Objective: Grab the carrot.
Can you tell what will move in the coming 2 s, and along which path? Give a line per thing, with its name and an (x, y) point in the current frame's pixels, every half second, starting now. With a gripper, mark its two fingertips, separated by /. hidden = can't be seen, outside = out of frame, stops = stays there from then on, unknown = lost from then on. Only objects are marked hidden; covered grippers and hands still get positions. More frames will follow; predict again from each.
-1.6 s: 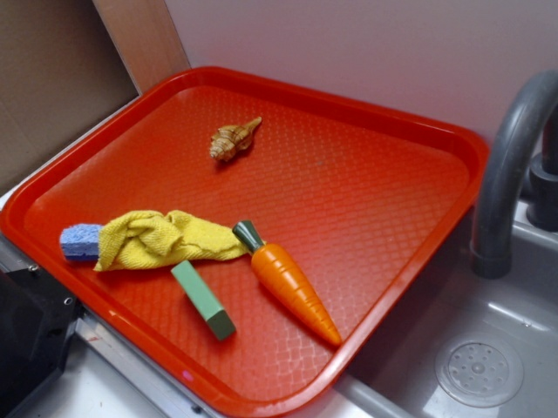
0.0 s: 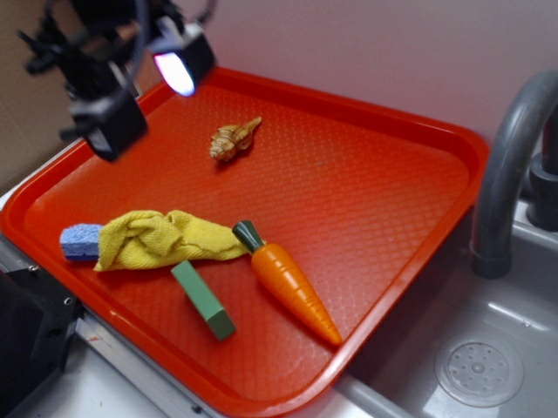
orange toy carrot: (288, 282) (288, 282) (289, 282) (294, 281) (303, 280)
robot's right gripper: (199, 82)/(145, 134) (284, 186)/(217, 227) (312, 245)/(247, 284) (335, 276)/(270, 316) (313, 275)/(265, 307)

